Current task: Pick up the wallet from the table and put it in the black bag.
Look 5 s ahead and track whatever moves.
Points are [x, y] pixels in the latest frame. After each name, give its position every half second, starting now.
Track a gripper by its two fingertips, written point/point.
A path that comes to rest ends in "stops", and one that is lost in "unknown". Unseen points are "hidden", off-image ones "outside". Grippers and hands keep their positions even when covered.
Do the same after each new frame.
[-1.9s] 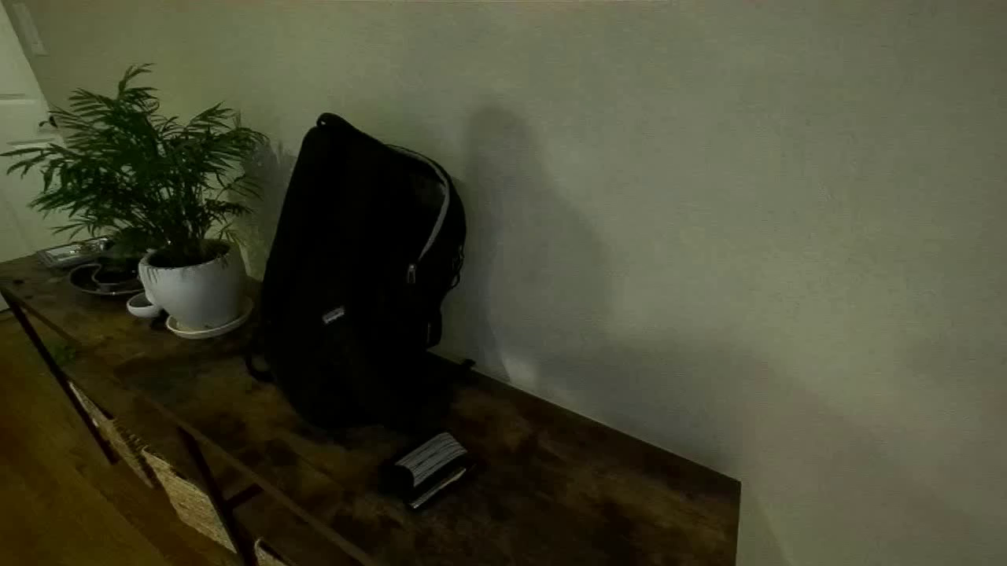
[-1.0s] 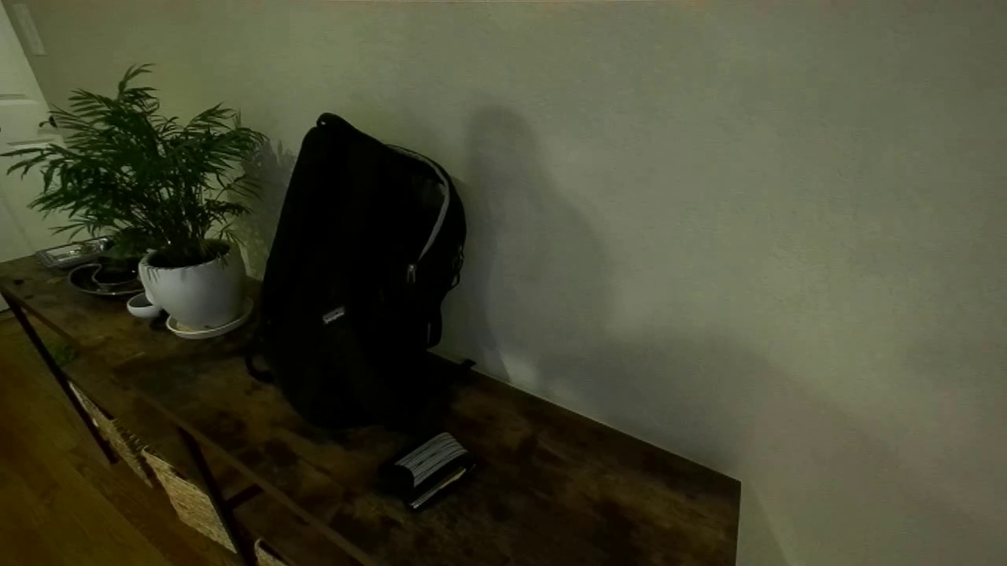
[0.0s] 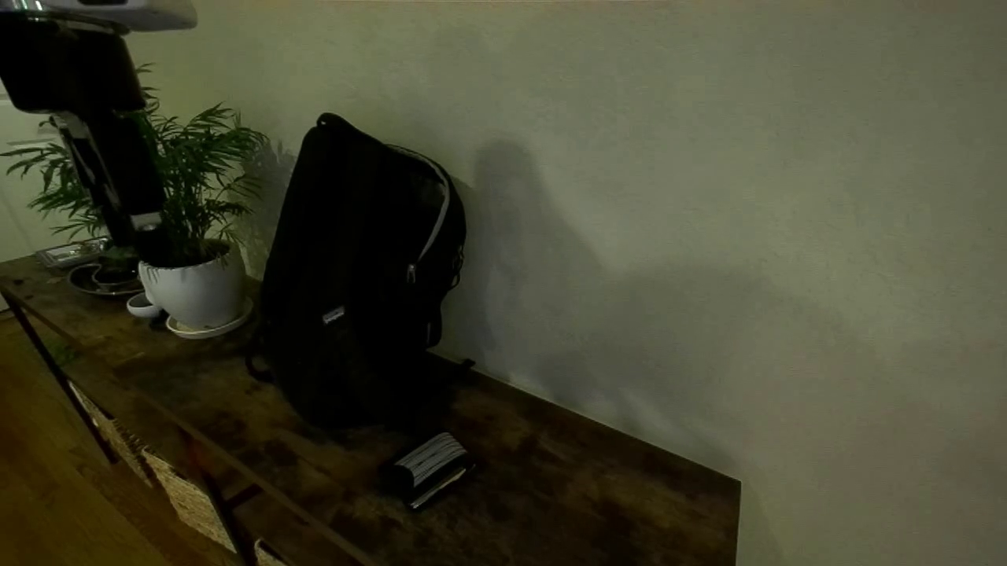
black robot gripper: [159, 263]/[138, 244] [166, 267]/[145, 248] [210, 303]/[187, 281] [290, 362]/[263, 331] [317, 382]/[289, 347] [332, 408]/[305, 370] [355, 432]/[327, 392] [381, 451]/[349, 410] [406, 470]/[371, 428] [412, 480]/[377, 435] [419, 490]/[383, 443]

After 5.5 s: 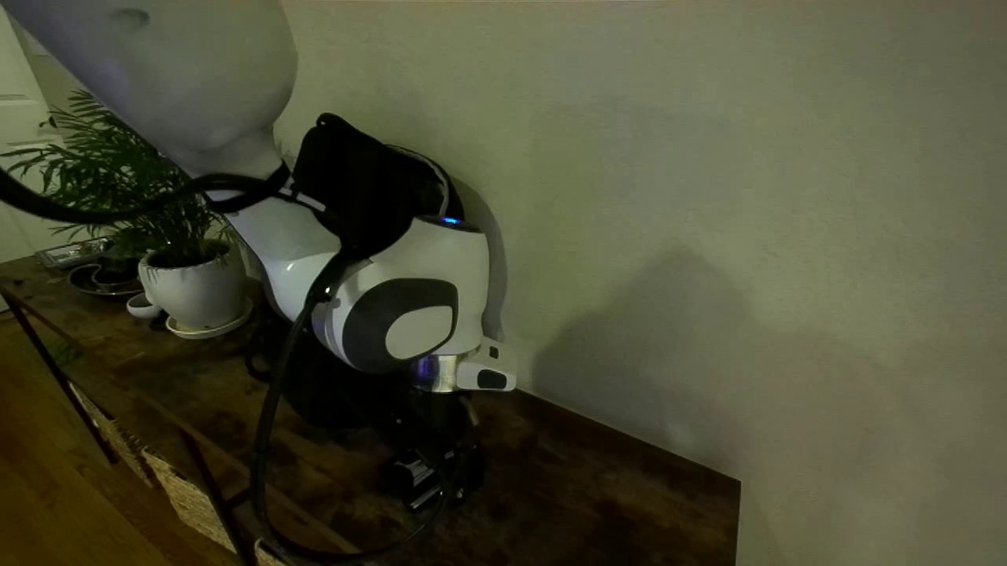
striped black wallet: [428, 472] [428, 472] [428, 472] [428, 472] [428, 472] [428, 472] [427, 470] [432, 462] [455, 461] [503, 469] [463, 485]
black robot gripper: [425, 500]/[389, 450] [417, 496]/[388, 450] [425, 506]/[395, 453] [422, 505]/[393, 453] [422, 505]/[393, 453] [419, 503]/[395, 457] [419, 491]/[404, 465] [430, 475]/[418, 459] [455, 471]/[442, 456] [505, 473]/[489, 462] [464, 480]/[450, 469]

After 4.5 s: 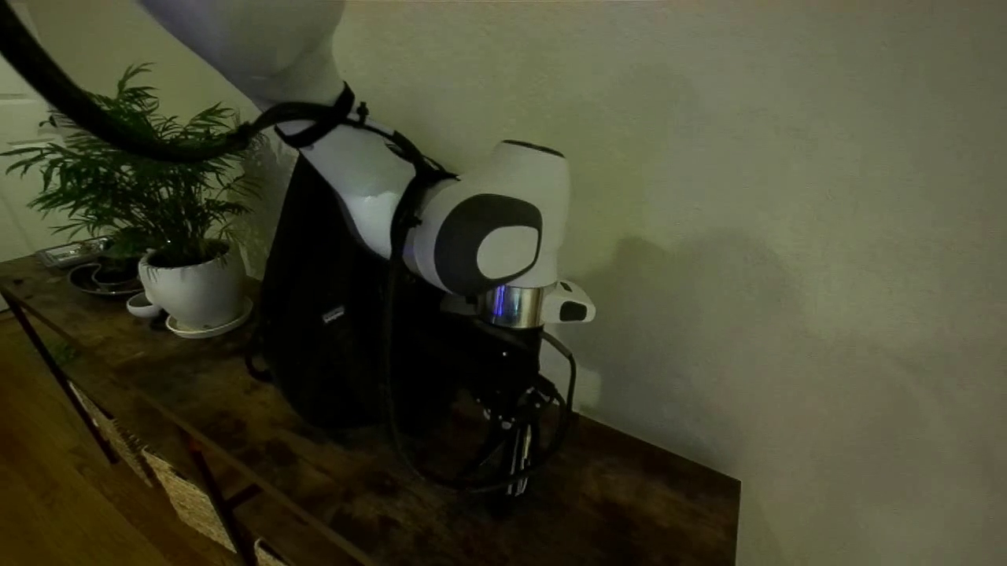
striped black wallet: [507, 470] [459, 486] [453, 488] [451, 487] stops
black robot gripper: [508, 473]/[493, 462] [461, 481]/[447, 470] [458, 484]/[443, 475] [473, 481]/[431, 479] [493, 467]/[415, 478] [488, 484]/[408, 483] [481, 492]/[403, 485] [479, 501]/[403, 495] [481, 503]/[406, 498] [486, 504]/[410, 501] [489, 507]/[414, 504]

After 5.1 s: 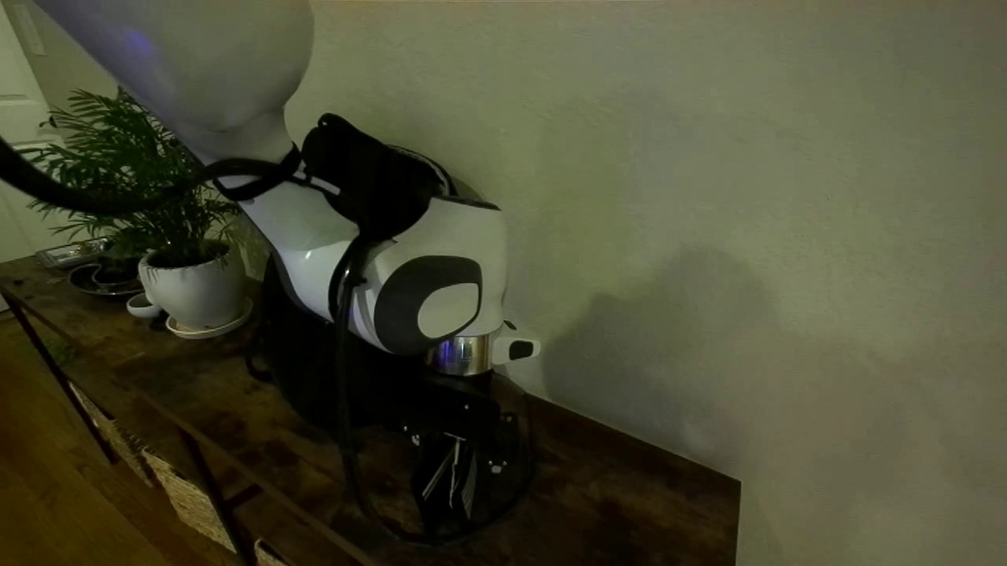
striped black wallet: [447, 483] [451, 486] [455, 490] [460, 479] [468, 441] [475, 402] [479, 358] [472, 307] [458, 259] [432, 221] [415, 206]
black robot gripper: [489, 508]/[415, 505] [481, 509]/[427, 505] [473, 510]/[439, 505] [469, 497]/[448, 491] [473, 456]/[453, 450] [477, 415]/[458, 408] [479, 367]/[460, 362] [473, 311]/[453, 308] [459, 259]/[439, 256] [430, 223]/[412, 222] [413, 210]/[395, 211]

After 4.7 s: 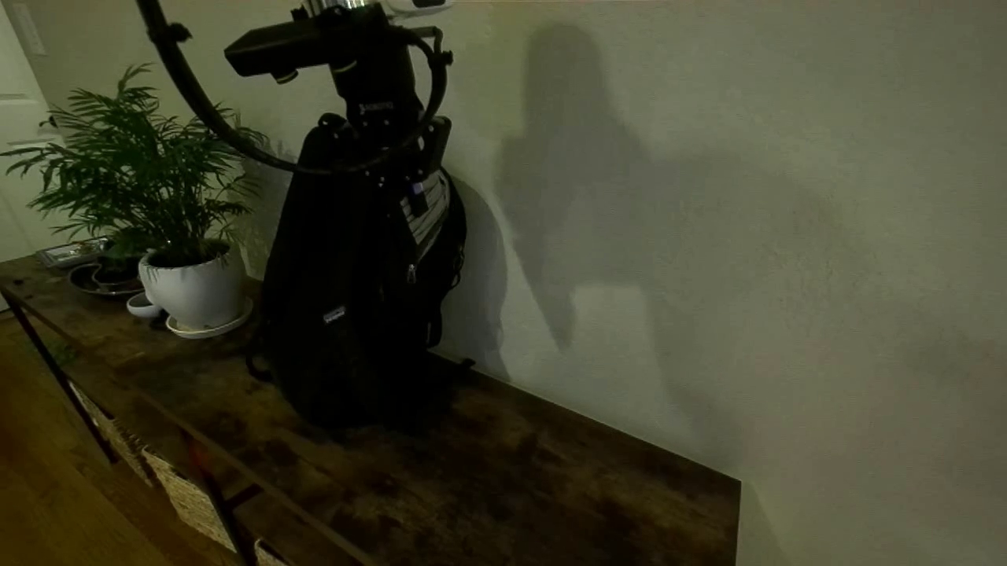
striped black wallet: [423, 211] [411, 203] [399, 197] [402, 207] [409, 214] [411, 217] [411, 219] hidden hidden hidden hidden
black robot gripper: [420, 214]/[403, 214] [410, 209]/[392, 210] [401, 205]/[382, 206] [405, 215]/[386, 217] [414, 221]/[395, 224] [418, 223]/[399, 227] [419, 231]/[400, 235] [418, 247]/[399, 250] [408, 256]/[390, 256] [397, 264]/[380, 262] [388, 261]/[370, 257]

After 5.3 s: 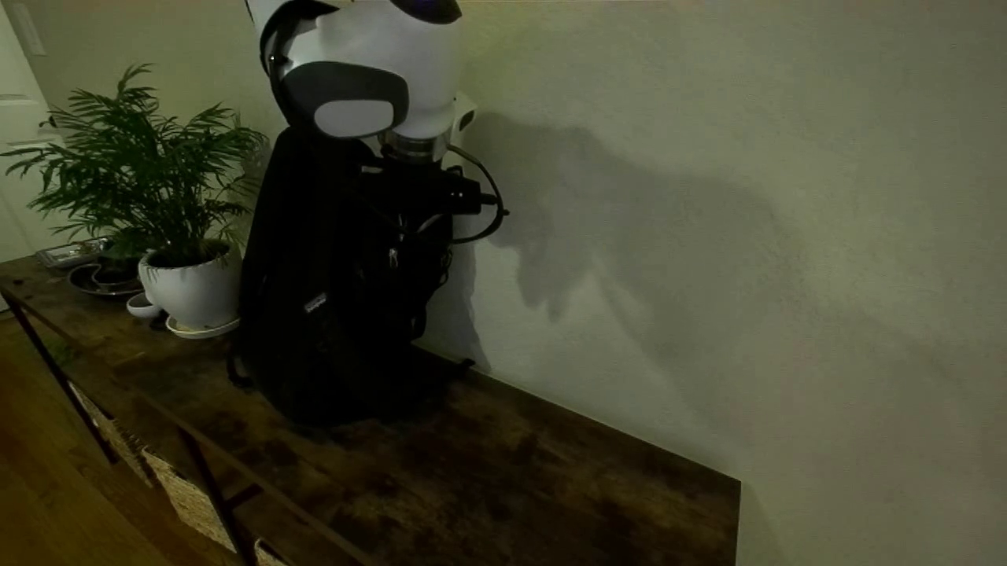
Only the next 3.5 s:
black robot gripper: [385, 261]/[365, 256] [402, 261]/[347, 249] [407, 260]/[340, 250] [423, 275]/[350, 272] [431, 304]/[353, 305] [436, 314]/[354, 318] [441, 324]/[355, 330] [444, 329]/[356, 336]

